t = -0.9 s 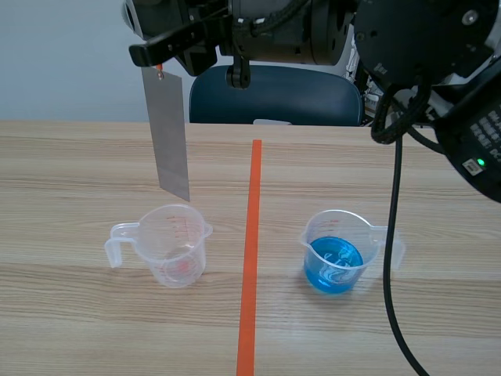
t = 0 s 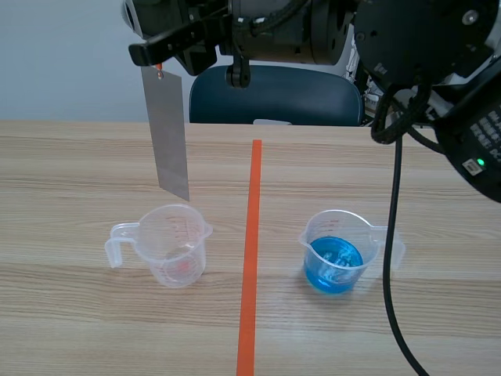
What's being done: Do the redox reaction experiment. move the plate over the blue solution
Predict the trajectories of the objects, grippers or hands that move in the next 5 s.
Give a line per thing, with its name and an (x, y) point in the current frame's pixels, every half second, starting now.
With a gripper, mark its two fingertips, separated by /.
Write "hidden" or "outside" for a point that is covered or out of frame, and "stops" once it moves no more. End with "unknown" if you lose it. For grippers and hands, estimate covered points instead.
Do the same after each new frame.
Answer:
metal plate with orange tab: (168, 131) (198, 126) (228, 121) (265, 117) (333, 117) (377, 112) (390, 115) (383, 124) (376, 133) stops
robot's left gripper: outside outside outside outside outside/(25, 184) (61, 129)/(96, 162) (140, 120)/(153, 132) (192, 135)/(198, 140) (229, 143)/(236, 148) (240, 159)/(246, 164) (265, 168)/(270, 173)
robot's right gripper: (141, 9)/(143, 8) (141, 10)/(143, 10) (174, 34)/(176, 33) outside outside outside outside (396, 2)/(397, 1) (391, 7)/(392, 7) stops

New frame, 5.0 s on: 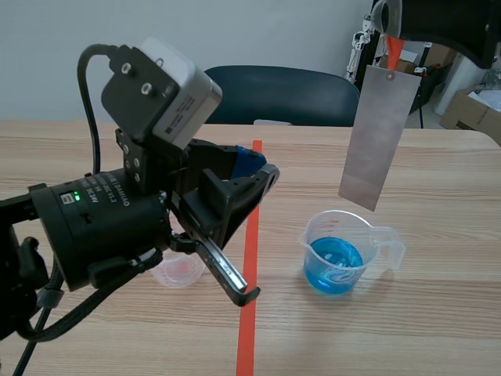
robot's left gripper: (265, 168)/(270, 173) (266, 190)/(272, 195) (281, 191)/(287, 196) (282, 193)/(284, 195) stops

